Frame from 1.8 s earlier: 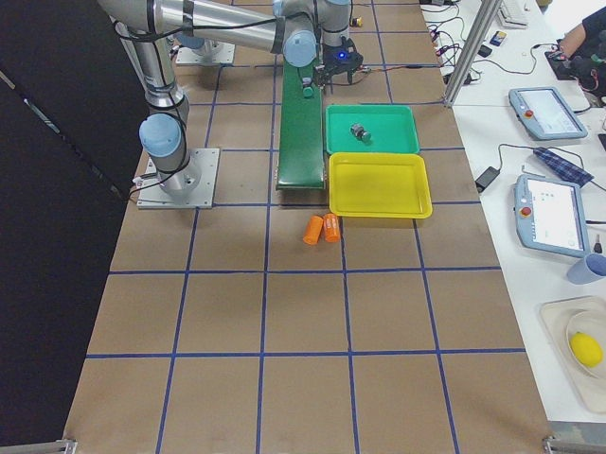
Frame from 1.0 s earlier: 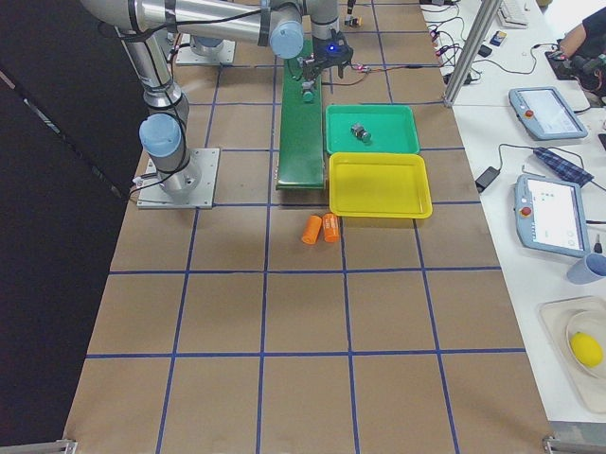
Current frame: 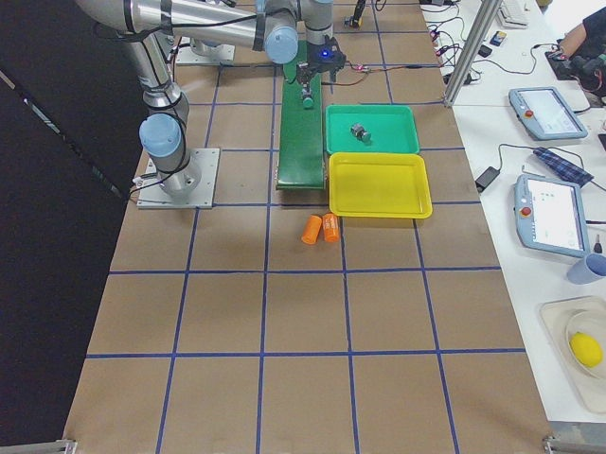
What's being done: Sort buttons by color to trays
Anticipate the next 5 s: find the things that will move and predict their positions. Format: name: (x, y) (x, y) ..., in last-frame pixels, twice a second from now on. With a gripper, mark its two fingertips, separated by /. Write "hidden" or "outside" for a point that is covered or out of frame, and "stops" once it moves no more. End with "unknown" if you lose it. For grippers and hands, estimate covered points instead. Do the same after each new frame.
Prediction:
green push button: (308, 98) (307, 101) (307, 104) (307, 108) (307, 112) (307, 115) (308, 116) (309, 118) (316, 109) (334, 99) (356, 90)
robot's left gripper: (363, 23)/(360, 29) (360, 26)/(359, 29) (344, 25)/(343, 28) (321, 35)/(321, 39) (312, 46)/(313, 51) (315, 43)/(315, 52) (321, 21)/(322, 32) outside outside outside outside
robot's right gripper: (334, 83)/(309, 92) (331, 87)/(307, 95) (325, 96)/(301, 103) (326, 100)/(303, 106) (323, 108)/(300, 113) (322, 110)/(299, 115) (322, 113)/(300, 117) (316, 117)/(303, 119) (319, 110)/(309, 113) (340, 92)/(331, 99) (362, 87)/(354, 96)

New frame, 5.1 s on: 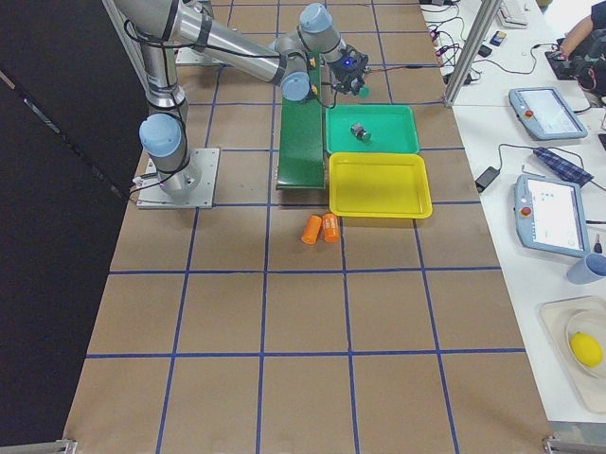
green push button: (360, 88) (356, 112) stops
yellow push button: hidden (306, 97) (306, 100) (305, 103) (305, 106) (306, 108) (307, 110) (313, 113) (326, 118) (342, 134) (363, 163)
robot's right gripper: (364, 86)/(356, 96) (368, 80)/(352, 100) (352, 85)/(336, 104) (326, 91)/(316, 109) (316, 89)/(318, 107) (309, 92)/(311, 111) (304, 102)/(306, 120) (300, 112)/(300, 123) (308, 116)/(308, 124) (350, 145)/(349, 153) (381, 174)/(378, 186)

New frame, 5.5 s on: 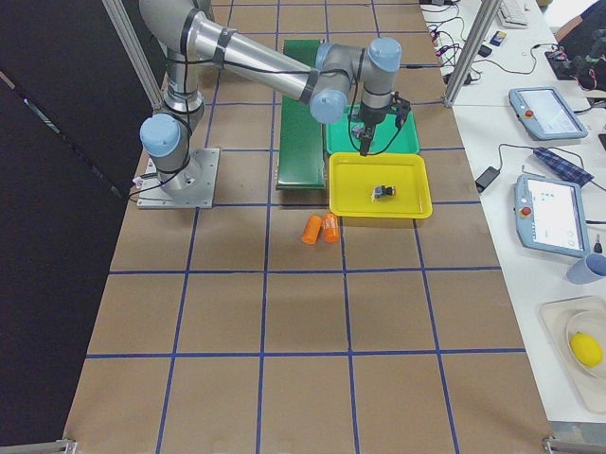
yellow push button: hidden hidden (304, 99) (304, 101) (305, 104) (308, 105) (312, 105) (334, 123) (365, 150) (372, 162) (371, 168)
robot's right gripper: (369, 138)/(363, 159) (337, 89)/(334, 109) (325, 75)/(322, 96) (316, 88)/(313, 107) (311, 94)/(307, 112) (307, 99)/(305, 114) (311, 105)/(309, 113) (335, 110)/(334, 117) (370, 152)/(369, 160) (365, 135)/(361, 155) (336, 88)/(334, 107)

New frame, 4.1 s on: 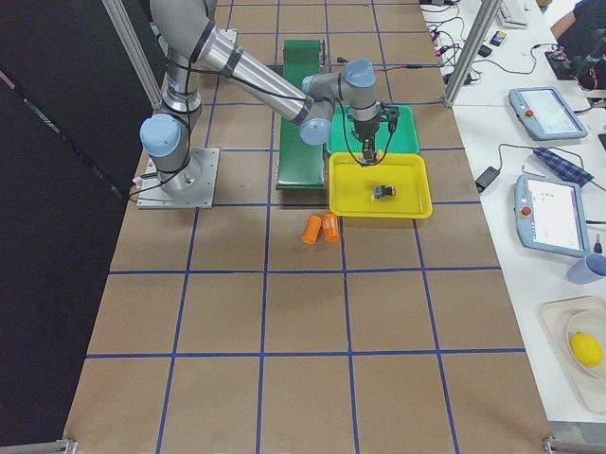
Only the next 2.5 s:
yellow push button: (372, 157) (372, 163) (371, 170) stops
robot's right gripper: (373, 154)/(371, 164) (359, 125)/(356, 144) (328, 80)/(327, 99) (313, 76)/(311, 94) (311, 72)/(308, 90) (309, 71)/(306, 89)

